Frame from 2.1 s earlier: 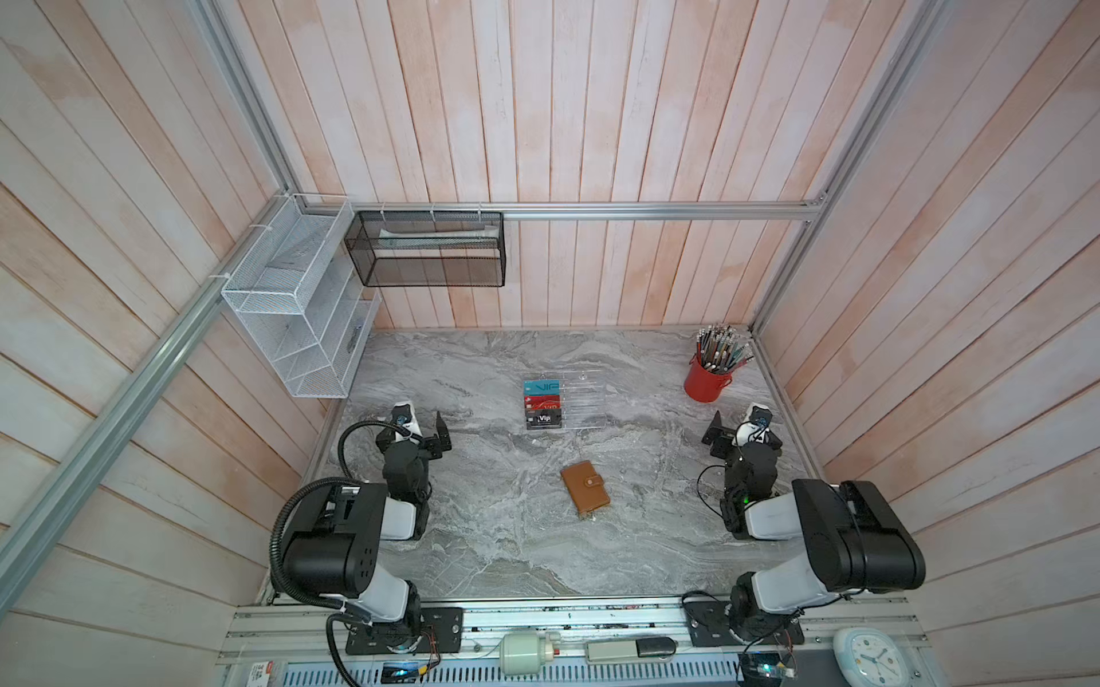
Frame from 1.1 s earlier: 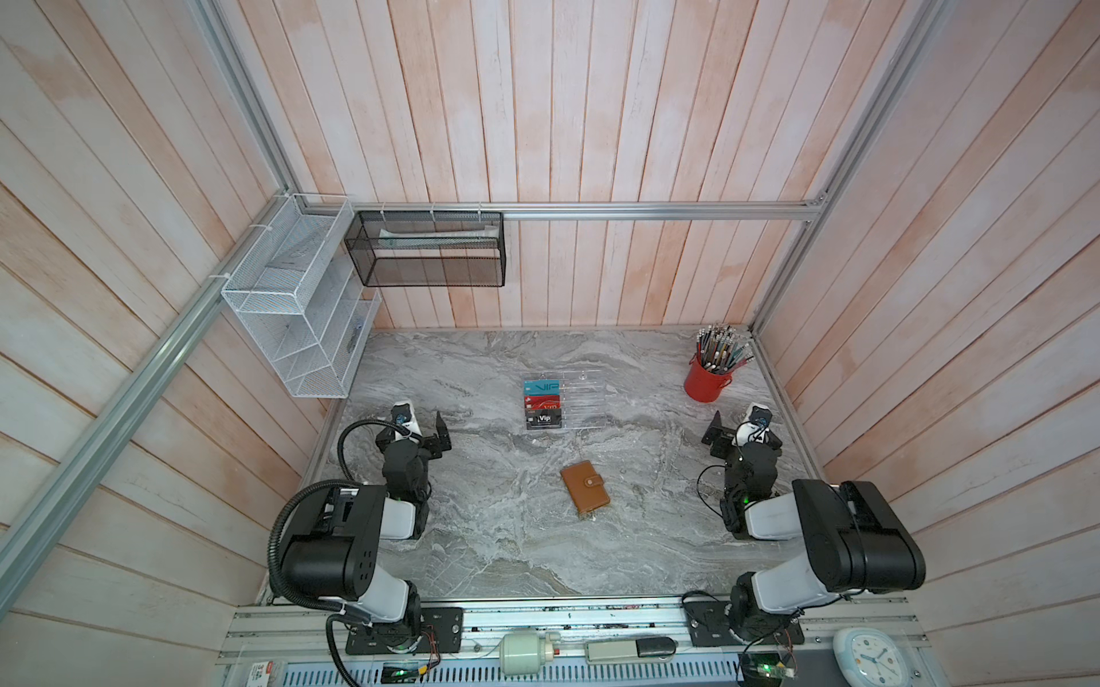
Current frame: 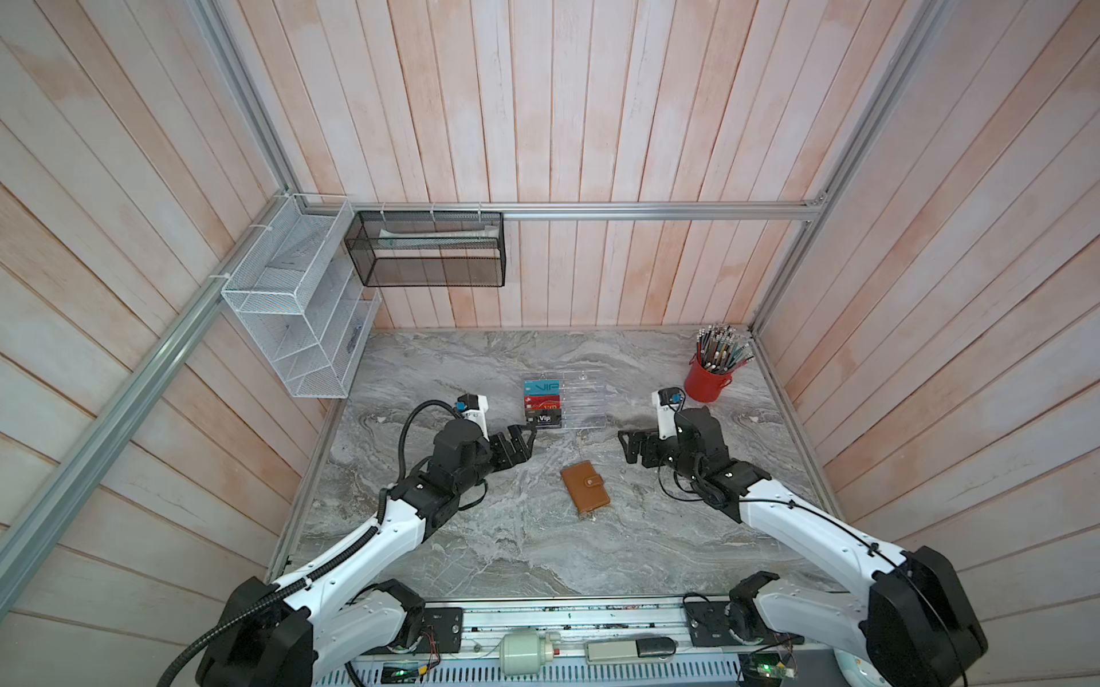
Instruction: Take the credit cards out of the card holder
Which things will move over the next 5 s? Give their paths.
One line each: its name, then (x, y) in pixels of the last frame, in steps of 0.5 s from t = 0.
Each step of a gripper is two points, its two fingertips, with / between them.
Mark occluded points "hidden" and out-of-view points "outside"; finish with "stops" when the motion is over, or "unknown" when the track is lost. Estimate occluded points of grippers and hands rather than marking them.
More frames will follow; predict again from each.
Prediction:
brown leather card holder: (584, 488) (584, 488) (584, 488) (583, 488) (580, 486) (576, 484) (576, 482) (574, 471) (564, 439) stops
robot's left gripper: (501, 440)/(534, 429) (537, 482)/(563, 462) (558, 492)/(581, 467) (561, 493)/(583, 466) (566, 490)/(586, 463) (564, 488)/(574, 474) (564, 489)/(571, 480) (569, 478)/(571, 475) (556, 435)/(558, 434) stops
robot's right gripper: (621, 433)/(658, 429) (594, 473)/(621, 470) (588, 486)/(612, 487) (582, 486)/(603, 490) (575, 488)/(596, 492) (573, 487)/(593, 491) (572, 486)/(593, 491) (572, 479)/(595, 484) (589, 435)/(620, 437) (572, 432)/(599, 431) (562, 439)/(584, 438)

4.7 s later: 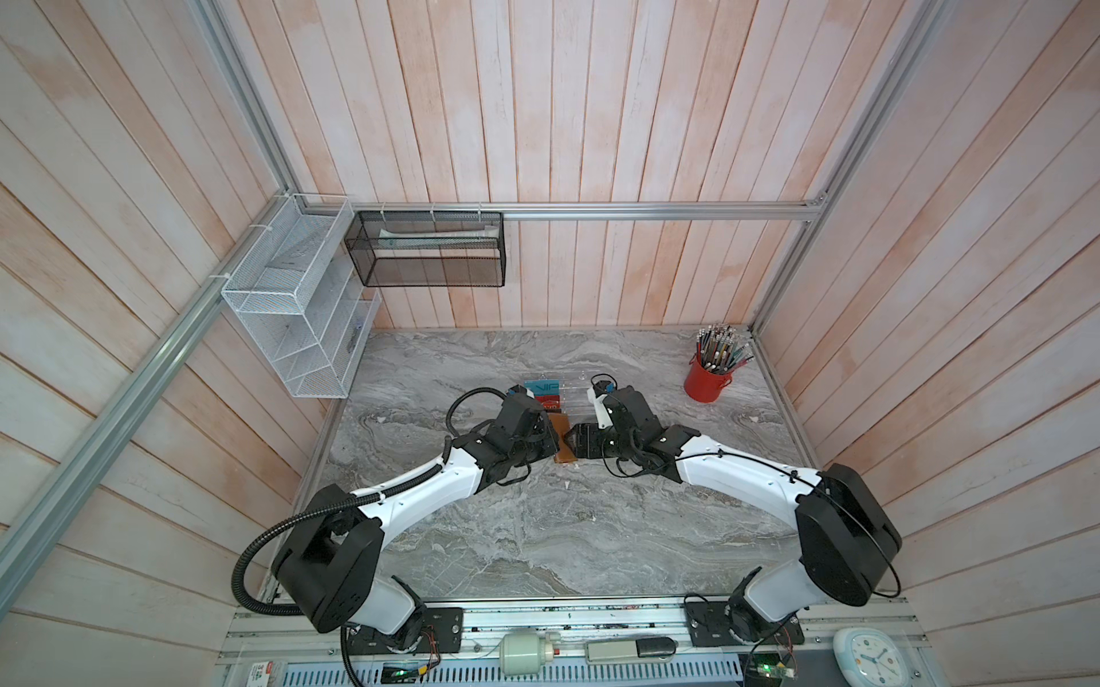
brown leather card holder: (559, 438) (557, 438) (554, 438) (551, 438) (557, 439) (559, 453) (559, 468) stops
robot's left gripper: (554, 439)/(557, 437) (553, 440)/(556, 439) (551, 440)/(554, 438) (549, 441)/(552, 440) (552, 437)/(555, 436) (554, 460)/(557, 458) (548, 470)/(555, 468) (546, 471)/(554, 469) (543, 466)/(554, 461) (542, 465)/(565, 450) (548, 472)/(572, 453)
robot's right gripper: (564, 438)/(589, 437) (561, 439)/(578, 438) (559, 437)/(564, 437) (561, 437)/(562, 437) (582, 436)/(583, 436) (594, 455)/(595, 455) (591, 467)/(592, 467) (567, 468)/(587, 468) (565, 466)/(590, 466) (571, 466)/(600, 465) (582, 463)/(611, 463)

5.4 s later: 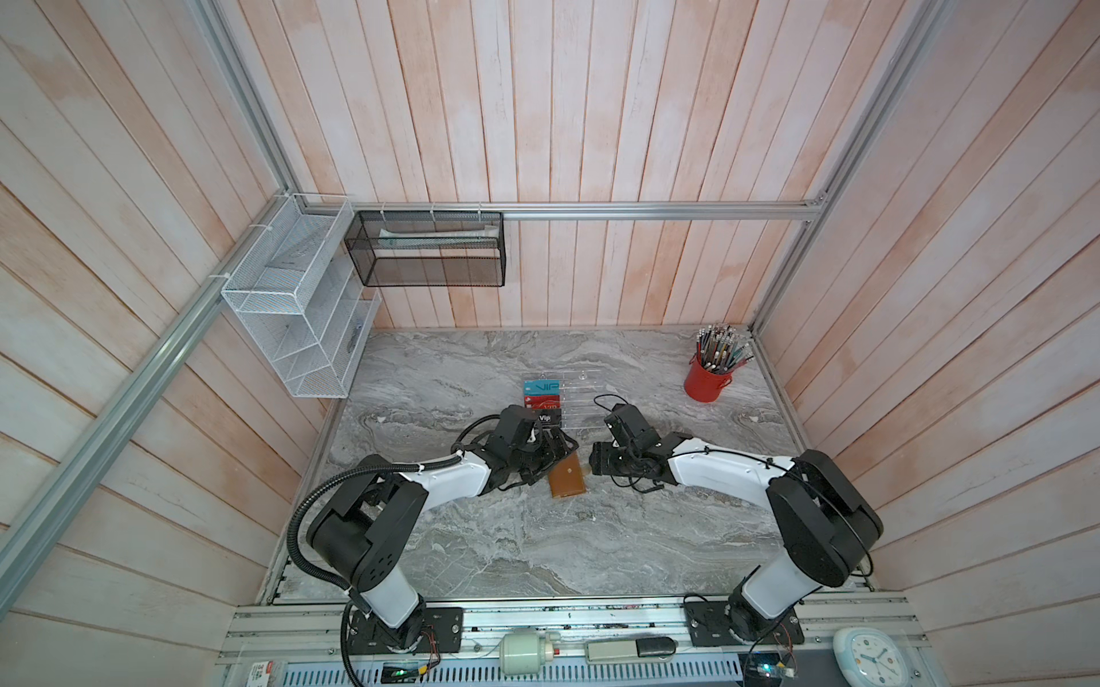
brown leather card holder: (564, 474) (564, 474) (564, 474) (563, 474) (561, 474) (558, 472) (554, 471) (553, 470) (559, 463) (569, 453) (576, 449)
robot's left gripper: (553, 466)/(577, 445) (559, 465)/(584, 441) (559, 467)/(584, 443) (558, 467)/(583, 443) (537, 468)/(563, 444) (536, 480)/(560, 458) (541, 480)/(558, 463) (544, 479)/(552, 472) (553, 470)/(555, 468) (564, 459)/(566, 457) (569, 455)/(570, 454)
robot's right gripper: (591, 460)/(618, 462) (593, 461)/(617, 463) (585, 457)/(601, 458) (582, 469)/(590, 469) (582, 469)/(583, 469) (580, 471)/(581, 471) (575, 469)/(576, 469) (571, 467)/(571, 468) (575, 465)/(576, 465) (589, 445)/(593, 447) (589, 448)/(594, 451)

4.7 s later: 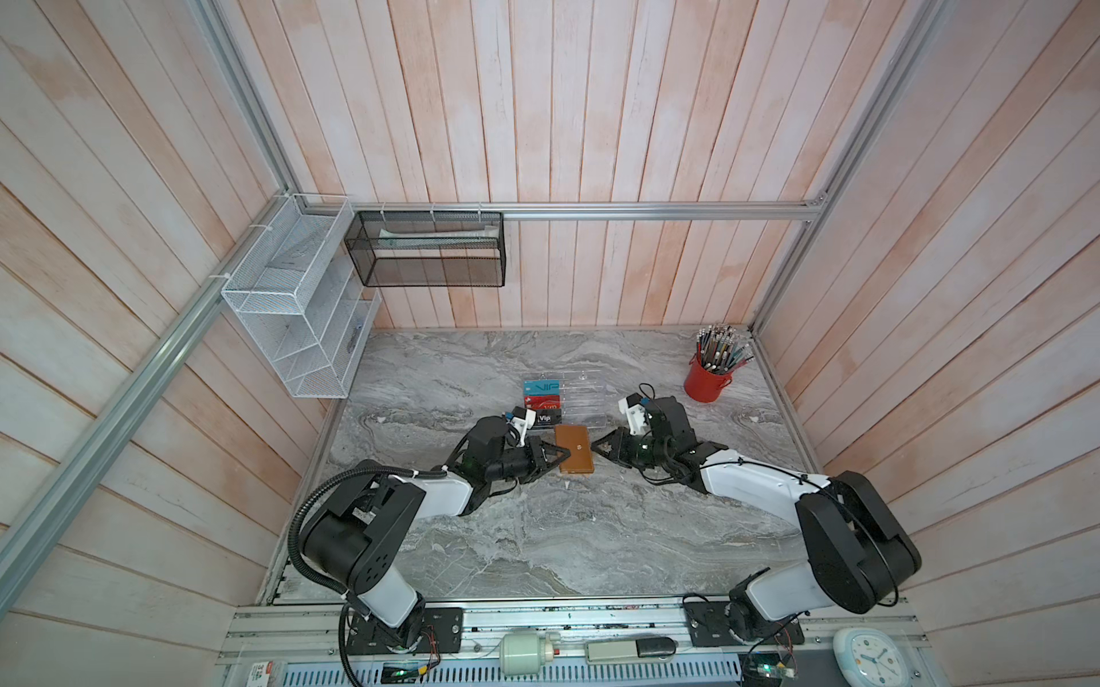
brown leather card holder: (574, 450) (577, 448) (582, 441) (583, 436) (581, 433) (586, 427) (588, 431) (589, 444) (589, 454) (589, 460) (580, 465)
robot's left gripper: (568, 455)/(569, 454) (571, 454)/(572, 453) (575, 448)/(576, 447) (575, 444)/(576, 443) (574, 440)/(575, 439) (567, 440)/(576, 431) (562, 446)/(575, 433) (554, 454)/(575, 438) (553, 446)/(572, 425) (563, 444)/(575, 416) (570, 447)/(581, 417)

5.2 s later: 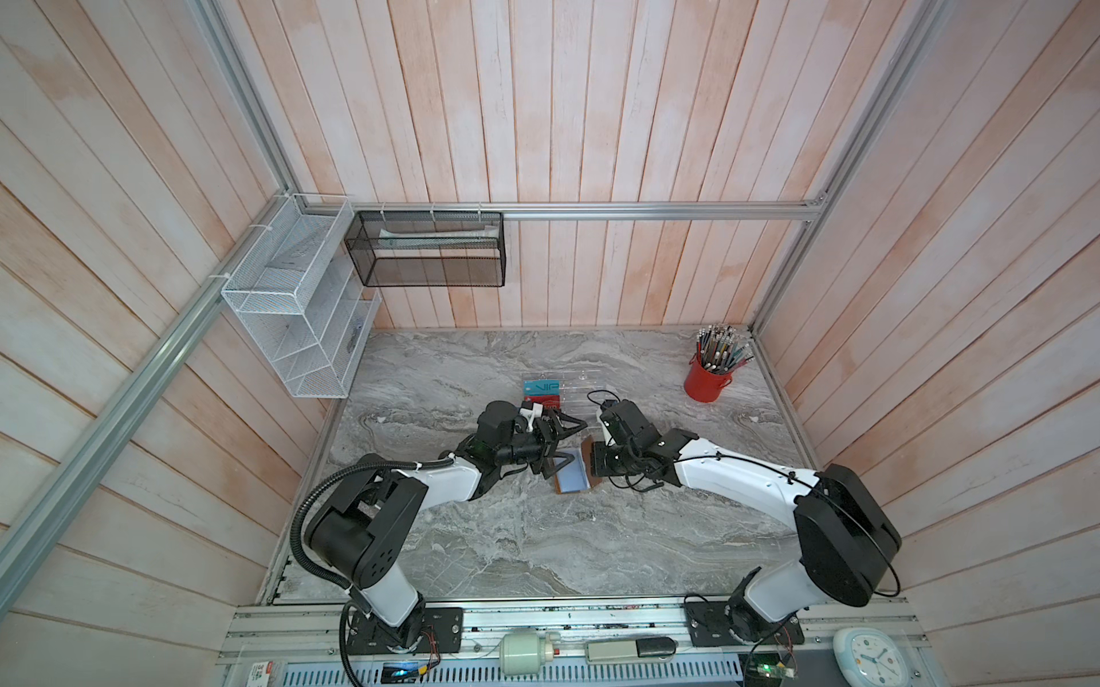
robot's left gripper: (573, 456)/(586, 425) (559, 474)/(573, 443) (548, 476)/(569, 448) (544, 477)/(566, 449) (550, 471)/(569, 443) (559, 467)/(577, 438) (569, 463)/(586, 434) stops

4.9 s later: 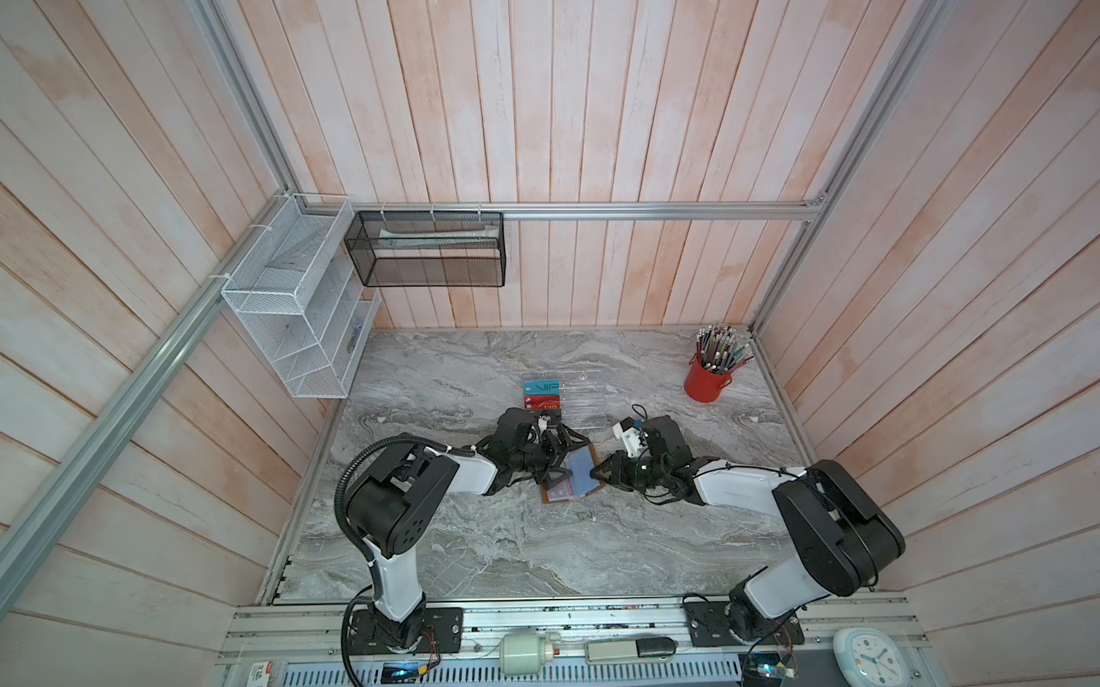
robot's left gripper: (572, 472)/(589, 442) (559, 463)/(576, 433) (544, 474)/(566, 446) (542, 479)/(566, 453) (547, 478)/(570, 451) (555, 473)/(577, 445) (558, 467)/(579, 439) (560, 468)/(580, 440) (567, 473)/(588, 445) (570, 470)/(590, 442) (562, 460)/(582, 431)

